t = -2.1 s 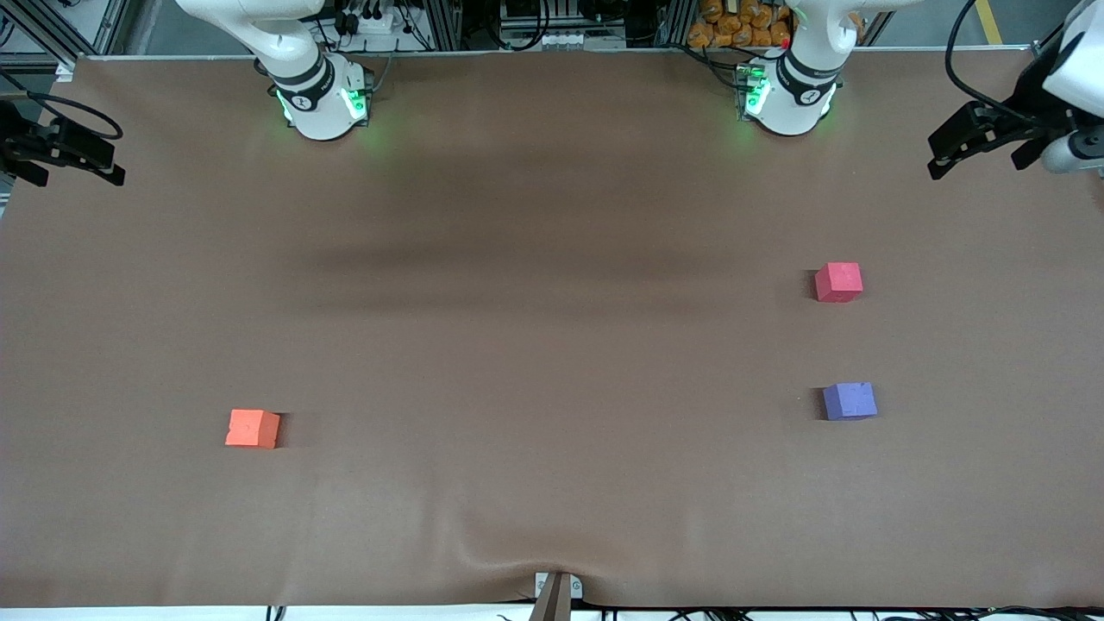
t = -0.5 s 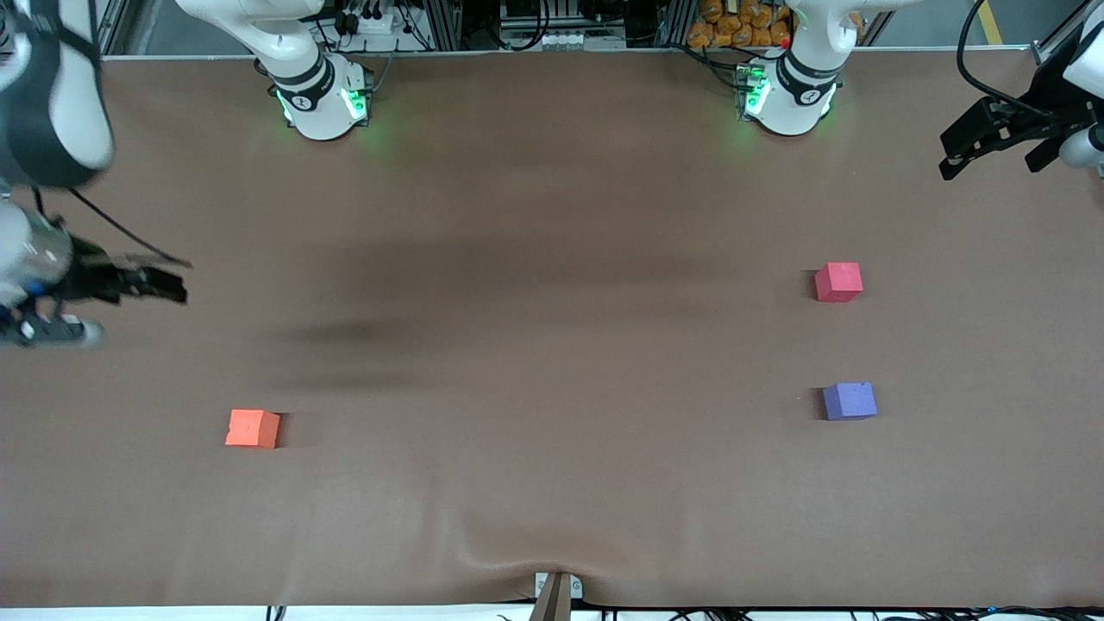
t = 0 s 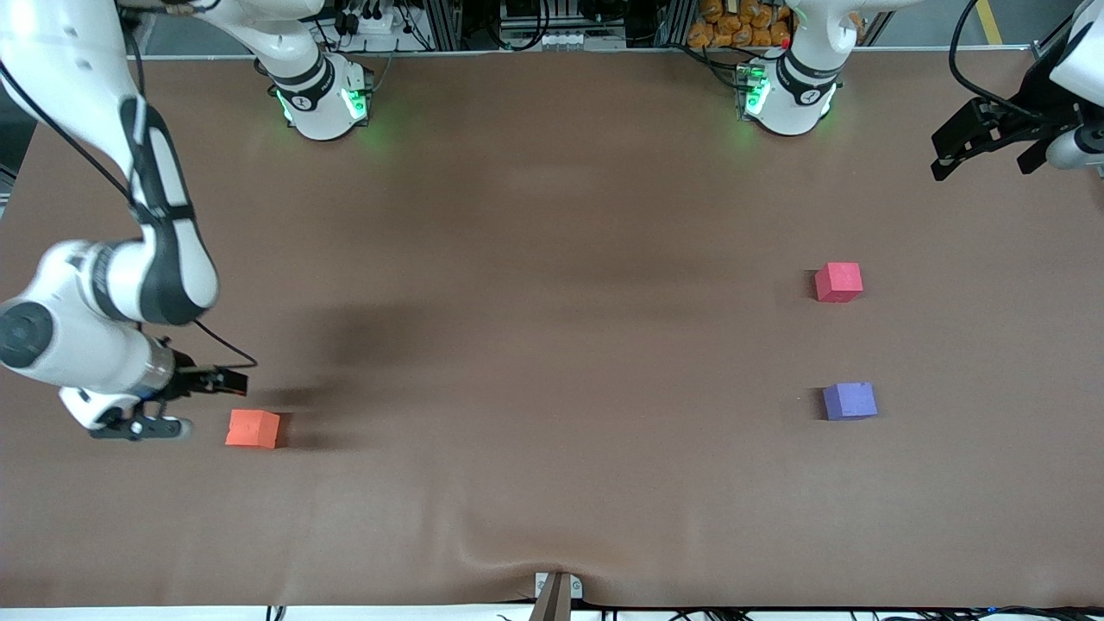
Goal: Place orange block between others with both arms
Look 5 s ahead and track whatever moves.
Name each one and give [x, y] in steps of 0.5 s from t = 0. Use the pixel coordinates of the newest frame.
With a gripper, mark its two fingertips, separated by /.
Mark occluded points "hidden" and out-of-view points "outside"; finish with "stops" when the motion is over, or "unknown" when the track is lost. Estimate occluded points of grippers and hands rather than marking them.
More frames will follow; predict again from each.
orange block: [254, 428] [254, 428] [254, 428] [235, 425] [289, 396] [354, 364] [450, 334] [557, 310] [580, 307] [566, 314] [566, 314]
robot's left gripper: [938, 175]/[1017, 168] [924, 190]/[1002, 183] [926, 195]/[1003, 189] [938, 195]/[1016, 187] [945, 194]/[1024, 186] [943, 200]/[1021, 192] [941, 209]/[1019, 202] [964, 208]/[1044, 204] [951, 206]/[1031, 204] [941, 211]/[1020, 210] [933, 213]/[1012, 212]
robot's right gripper: [189, 391]/[241, 390] [219, 419]/[267, 417] [226, 423]/[264, 422] [220, 421]/[248, 419] [171, 373]/[201, 370] [246, 346]/[275, 336] [428, 331]/[453, 318] [563, 291]/[586, 283] [566, 301]/[588, 299] [550, 305]/[577, 305] [508, 325]/[557, 330]

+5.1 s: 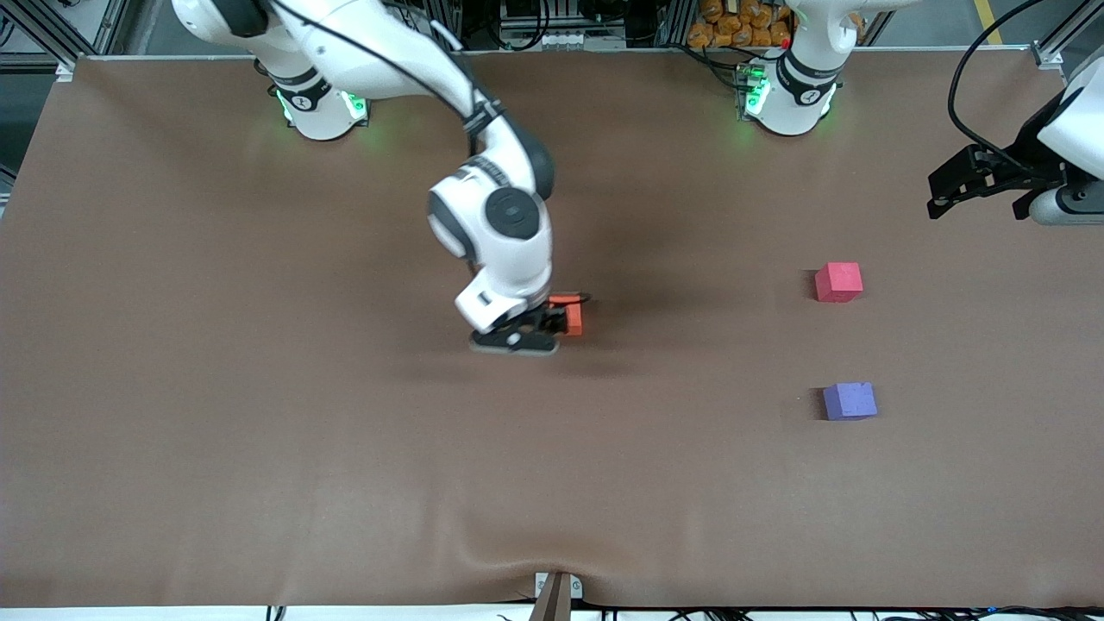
orange block: [566, 314] [566, 314] [566, 314] [566, 314] [566, 314] [566, 314] [567, 315] [568, 316] [636, 339] [769, 361] [888, 338]
robot's left gripper: [933, 213]/[1012, 212] [925, 212]/[1003, 212] [830, 219]/[904, 230] [675, 238]/[738, 255] [553, 264]/[607, 273] [541, 300]/[588, 305] [541, 302]/[586, 305] [546, 313]/[583, 313] [585, 352]/[614, 349] [755, 364]/[786, 360] [875, 341]/[903, 340]
robot's right gripper: [496, 334]/[546, 337] [369, 383]/[423, 381] [210, 364]/[268, 359] [82, 255]/[147, 250] [3, 200]/[82, 198] [3, 199]/[83, 198] [12, 191]/[85, 197] [5, 203]/[80, 209] [8, 205]/[83, 211] stops

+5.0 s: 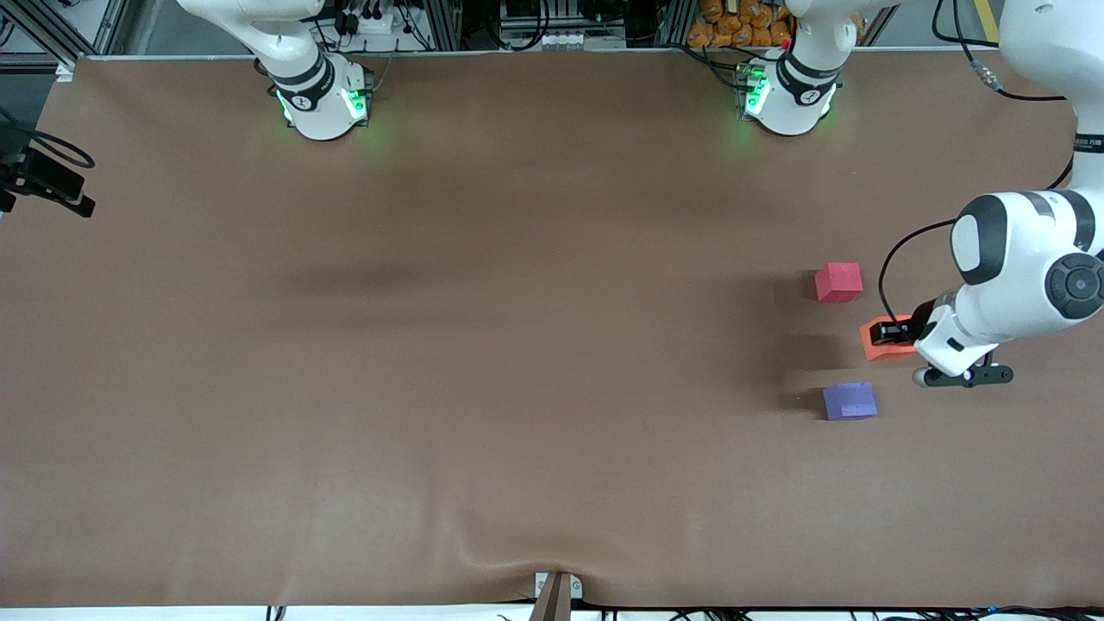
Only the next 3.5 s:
orange block: [888, 338] [871, 335] [845, 335] stops
robot's left gripper: [875, 341]/[903, 340] [854, 334]/[880, 333] [834, 336]/[859, 335] [828, 336]/[862, 336] [857, 365]/[907, 365] [927, 327]/[993, 321] [921, 279]/[997, 277] [928, 248]/[1006, 243]
robot's right gripper: [15, 206]/[90, 211] [24, 208]/[98, 212] [39, 216]/[112, 219] stops

